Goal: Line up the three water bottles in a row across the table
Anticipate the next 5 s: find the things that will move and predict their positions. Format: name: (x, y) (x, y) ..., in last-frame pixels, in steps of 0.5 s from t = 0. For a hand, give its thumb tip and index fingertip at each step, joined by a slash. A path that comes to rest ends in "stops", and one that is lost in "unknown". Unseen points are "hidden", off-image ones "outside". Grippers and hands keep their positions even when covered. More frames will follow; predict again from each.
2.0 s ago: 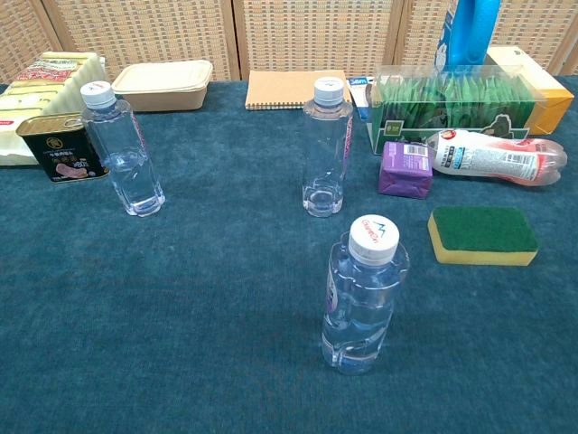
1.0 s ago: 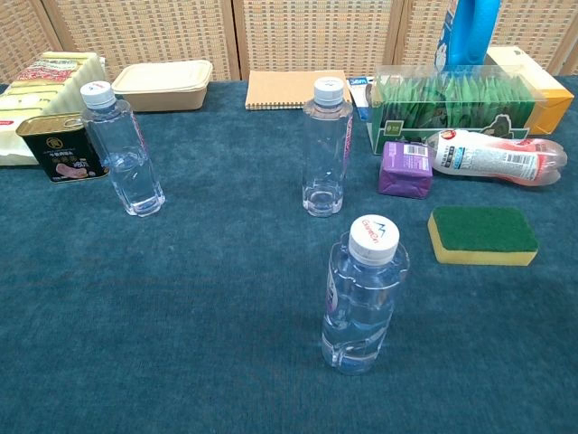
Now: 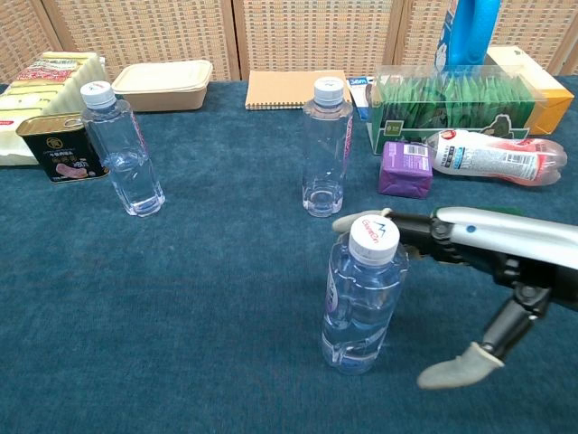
clear water bottle with white cap: (362, 297) (363, 296) (328, 247) (249, 215) (206, 199) (210, 188) stops
right robot hand: (419, 382)/(333, 226) (357, 337)/(312, 245) (314, 283)/(294, 202) (234, 248)/(227, 168) (188, 224)/(188, 160) (194, 209)/(195, 137) (204, 200)/(189, 105) (235, 120)/(219, 33) (315, 77)/(302, 21) (342, 151)/(323, 74) (336, 168)/(323, 100)

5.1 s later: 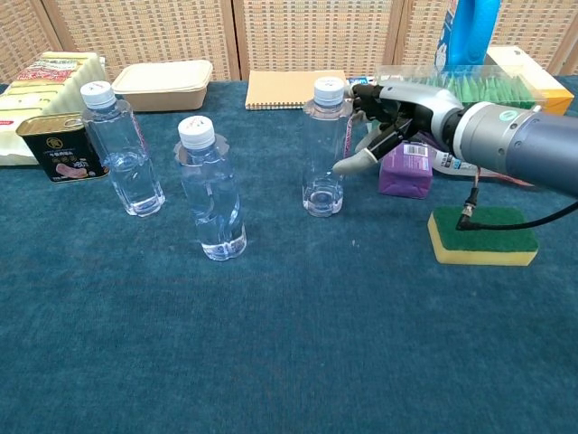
clear water bottle with white cap: (326, 149) (329, 149) (350, 125) (358, 154) (328, 178) (310, 193) (320, 184) stops
right robot hand: (333, 169)/(322, 104) (318, 164)/(320, 122) (339, 146)/(345, 92) (349, 180)/(350, 117) (319, 204)/(316, 142) (303, 216)/(295, 159) (317, 207)/(291, 136) (383, 191)/(342, 86) (537, 156)/(478, 15) outside outside

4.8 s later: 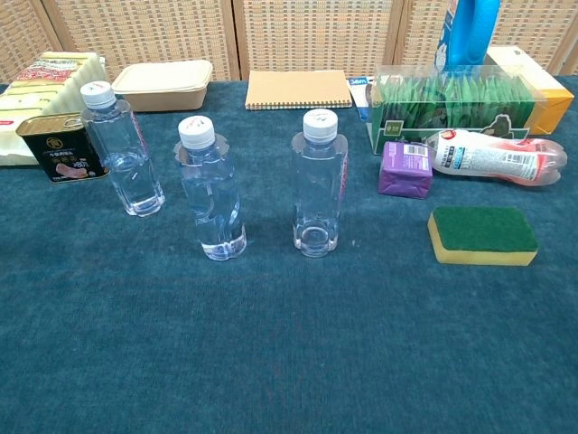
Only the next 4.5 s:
clear water bottle with white cap: (123, 151) (123, 151) (123, 151) (124, 153) (96, 157) (99, 187) (105, 197) (107, 195) (105, 200) (105, 200)
left robot hand: outside (56, 143)/(66, 58) (111, 159)/(118, 86) (133, 163)/(135, 117) (108, 171)/(112, 128) (111, 202)/(117, 157) (116, 214)/(124, 168) (114, 214)/(135, 148) (104, 231)/(117, 131) (0, 149)/(14, 47)

